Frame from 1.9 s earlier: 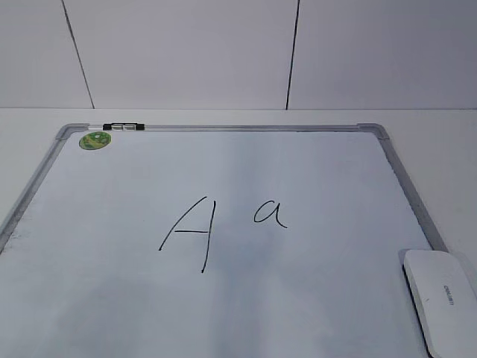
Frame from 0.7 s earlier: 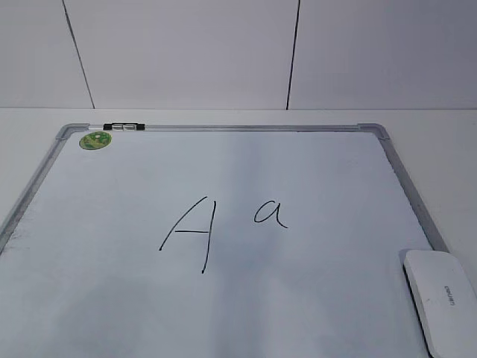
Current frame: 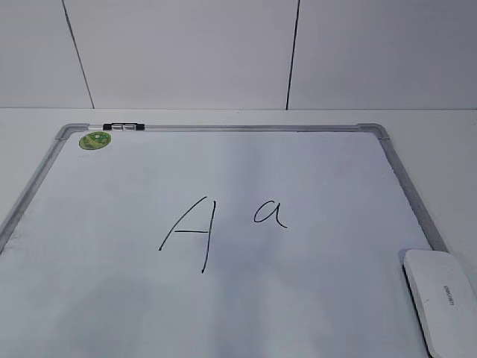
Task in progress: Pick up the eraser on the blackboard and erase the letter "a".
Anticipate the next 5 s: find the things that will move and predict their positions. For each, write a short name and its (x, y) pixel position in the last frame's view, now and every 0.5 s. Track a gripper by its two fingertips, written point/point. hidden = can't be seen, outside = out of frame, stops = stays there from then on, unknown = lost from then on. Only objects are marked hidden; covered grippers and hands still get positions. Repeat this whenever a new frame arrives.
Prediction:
robot's right gripper: outside outside outside outside (466, 303)/outside (436, 322)/outside (425, 305)/outside (420, 305)/outside (424, 310)/outside (417, 310)/(475, 311) (420, 310)/(469, 311)

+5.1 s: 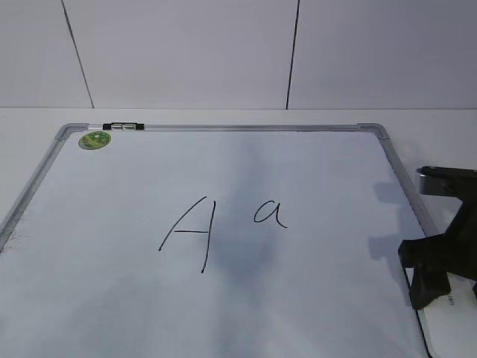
white eraser: (445, 304) (450, 290) (454, 257) (450, 238) (443, 235) stops
robot's left gripper: outside outside outside outside outside outside/(1, 148) (9, 192)/(27, 192) (12, 207)/(31, 208) (9, 211)/(28, 210) (10, 212)/(29, 211) (13, 216)/(31, 216)
robot's right gripper: (420, 310)/(469, 311) (420, 308)/(469, 309) (434, 267)/outside (424, 236)/(475, 236) (417, 238)/(468, 240) stops

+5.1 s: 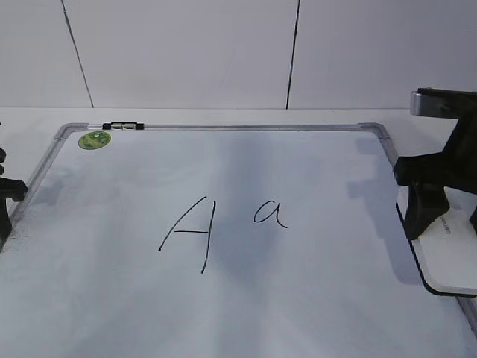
white eraser: (440, 236) (440, 236) (440, 236) (402, 216) (364, 196) (338, 223) (323, 215) (310, 215) (298, 215) (290, 217) (277, 222)
robot's left gripper: (13, 217)/(31, 216) (17, 219)/(30, 218) (23, 220)/(24, 219) stops
robot's right gripper: (416, 239)/(466, 240) (415, 239)/(466, 240) (415, 239)/(466, 240) (407, 230)/(455, 231) (343, 197)/(385, 195) (314, 224)/(352, 218) (301, 215)/(338, 208) (293, 226)/(329, 219) (273, 214)/(308, 206) (270, 218)/(305, 209) (254, 227)/(288, 215)

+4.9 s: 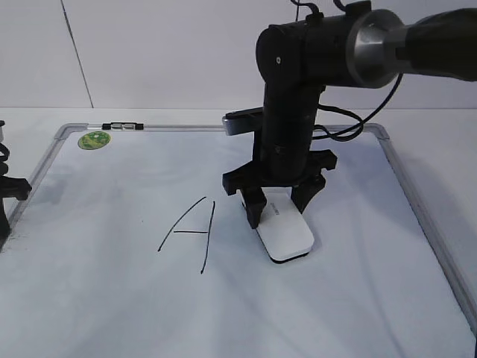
white eraser: (277, 222) (277, 222) (300, 209) (285, 216) (271, 223) (303, 154) (334, 84) (400, 37) (470, 62) (462, 143) (436, 190)
robot's right gripper: (254, 227)/(289, 215) (259, 224)/(294, 213) (283, 210)/(318, 204) (266, 217)/(301, 208) (249, 226)/(284, 215) (245, 191)/(283, 180) (285, 105)/(328, 95) (372, 8)/(428, 0) (457, 67)/outside (449, 146)/outside (411, 197)/(456, 188)

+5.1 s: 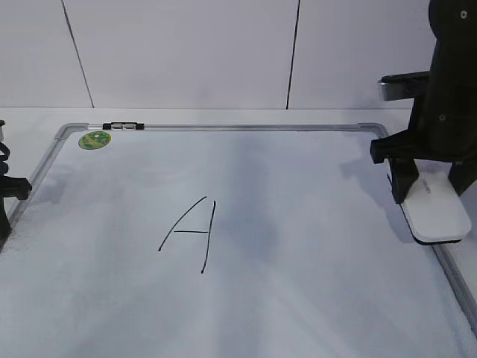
white eraser: (429, 199) (411, 179) (405, 191) (403, 194) (400, 204) stops
robot's left gripper: (24, 219)/(25, 219) (24, 219)/(25, 219) (24, 219)/(25, 219) (24, 219)/(25, 219) (24, 219)/(25, 219) (24, 219)/(25, 219) (24, 219)/(25, 219) (24, 219)/(25, 219) (25, 218)/(26, 218) (27, 214)/(28, 214) (29, 209)/(30, 209)
robot's right gripper: (405, 200)/(450, 194) (389, 179)/(429, 179) (382, 194)/(420, 193) (382, 195)/(420, 194) (379, 204)/(417, 203) (380, 204)/(418, 203) (378, 206)/(422, 204) (372, 172)/(416, 170) (393, 99)/(439, 101) (412, 42)/(462, 50) (410, 30)/(460, 40)

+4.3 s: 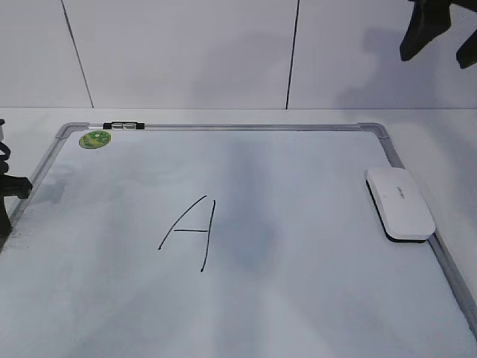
robot's left gripper: (26, 216)/(27, 216) (28, 211)/(29, 211) (29, 208)/(30, 208) (21, 209)/(36, 208) outside/(18, 175) outside outside outside outside stops
robot's right gripper: (407, 59)/(457, 64) (409, 34)/(459, 44) (406, 30)/(455, 40) (405, 30)/(454, 41) (407, 27)/(456, 38) outside outside outside outside outside outside

